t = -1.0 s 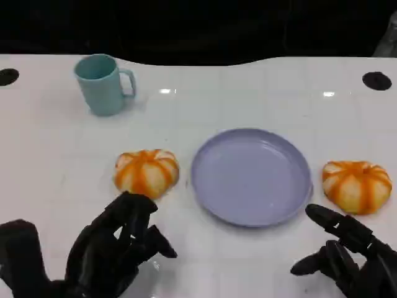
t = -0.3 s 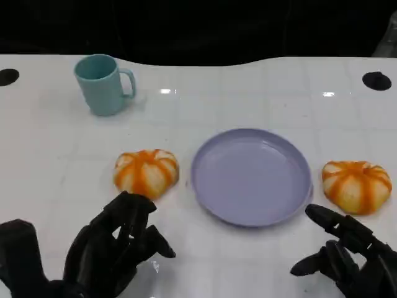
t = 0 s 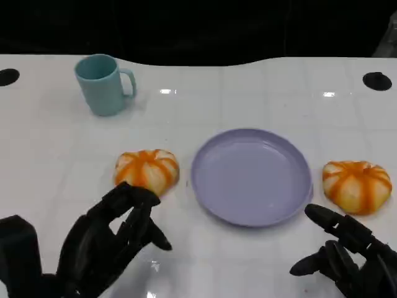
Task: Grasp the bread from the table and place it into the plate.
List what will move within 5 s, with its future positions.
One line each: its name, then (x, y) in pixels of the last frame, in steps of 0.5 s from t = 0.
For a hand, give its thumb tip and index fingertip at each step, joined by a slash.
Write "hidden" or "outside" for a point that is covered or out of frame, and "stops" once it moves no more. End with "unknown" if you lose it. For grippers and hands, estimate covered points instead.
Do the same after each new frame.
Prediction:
orange-striped bread roll: (146, 174) (146, 174) (146, 174) (146, 174) (146, 174) (146, 174) (148, 173) (156, 161) (177, 106) (236, 117) (242, 141)
left black robot hand: (171, 248)/(159, 202) (164, 227)/(169, 162) (152, 218)/(173, 144) (144, 210)/(170, 141) (142, 198)/(165, 142) (141, 192)/(160, 153) (144, 190)/(162, 153) (152, 178)/(163, 145) (175, 123)/(181, 92) (222, 134)/(239, 100) (229, 156)/(251, 125)

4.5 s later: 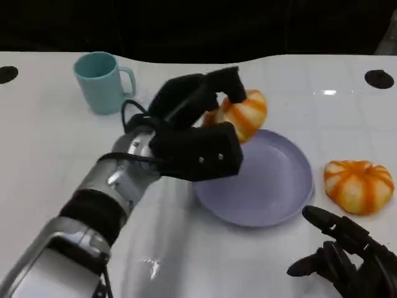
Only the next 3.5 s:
orange-striped bread roll: (236, 117) (242, 141) (248, 165) (256, 181) stops
left black robot hand: (222, 134)/(239, 100) (229, 156)/(251, 125) (236, 178)/(263, 150) (242, 168)/(266, 137) (239, 149)/(259, 115) (204, 164)/(215, 123) (183, 209)/(174, 166) (166, 245)/(141, 201)

